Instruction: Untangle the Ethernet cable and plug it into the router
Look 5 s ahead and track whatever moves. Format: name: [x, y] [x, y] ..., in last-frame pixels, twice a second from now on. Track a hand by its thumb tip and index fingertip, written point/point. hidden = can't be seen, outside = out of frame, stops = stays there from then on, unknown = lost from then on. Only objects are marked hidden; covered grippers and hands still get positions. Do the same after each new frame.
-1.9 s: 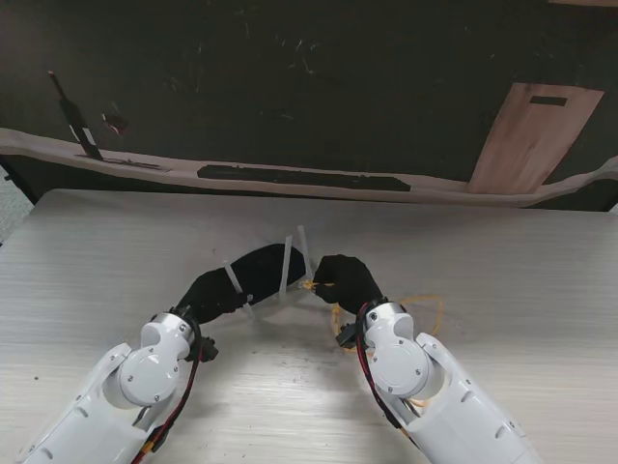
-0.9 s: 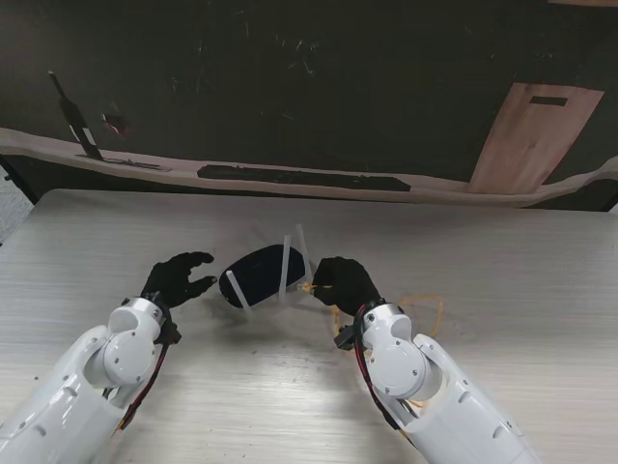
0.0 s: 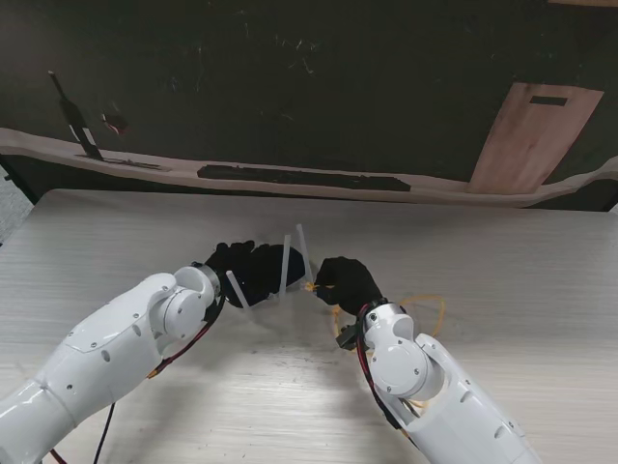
left robot hand: [263, 287]/[268, 246] [266, 297]/[273, 246] [269, 299]/[280, 244] [273, 299]/[285, 246] [274, 303]/[284, 253] [273, 310]/[280, 261] [278, 313]/[281, 266] [283, 311]/[285, 266] stops

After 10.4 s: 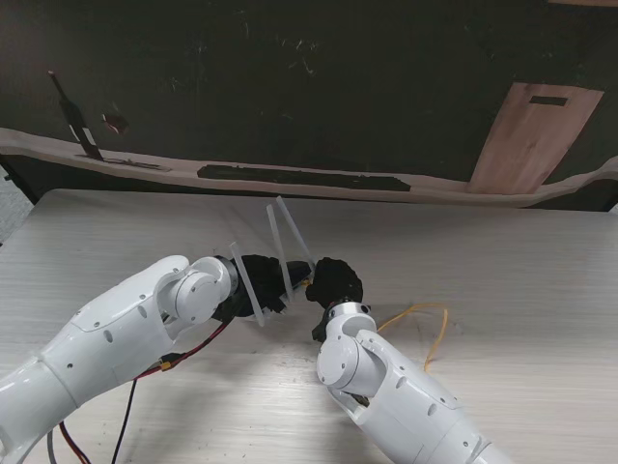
right robot hand: [306, 291]/[310, 281] [306, 290]/[309, 281] [304, 289]/[308, 280] [302, 288]/[307, 279] [303, 285]/[310, 277] [309, 279]/[319, 271] [315, 283]/[325, 272] [313, 290]/[320, 277] [310, 292]/[316, 279] [309, 292]/[313, 279] [307, 291]/[311, 276]

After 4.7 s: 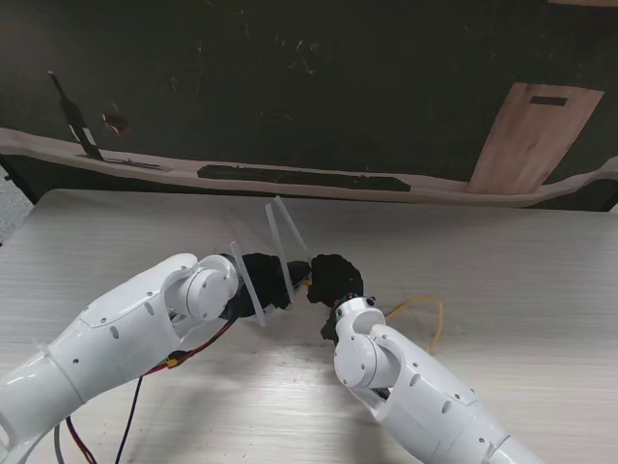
black router with white antennas: [270, 279] [271, 278] [269, 276] [270, 275] [264, 272] [242, 260] [236, 256] [240, 260] stops
yellow Ethernet cable: [380, 335] [380, 334] [379, 334] [377, 333] [373, 331] [360, 326] [354, 325] stops
left robot hand: [287, 307]/[284, 262] [290, 305]/[284, 261] [291, 301]/[282, 258] [292, 301]/[283, 256] [283, 298]/[277, 253] [259, 286]/[255, 241] [249, 278]/[247, 234] [253, 277]/[243, 231] [244, 266]/[224, 225] [237, 278]/[233, 230] [259, 301]/[262, 247]
right robot hand: [308, 292]/[312, 278] [307, 291]/[311, 275] [305, 285]/[309, 270] [302, 283]/[307, 267] [322, 271]/[331, 249] [346, 262]/[359, 240] [351, 262]/[364, 241] [354, 263]/[366, 242] [354, 268]/[367, 240] [358, 287]/[362, 244] [357, 299]/[355, 246]

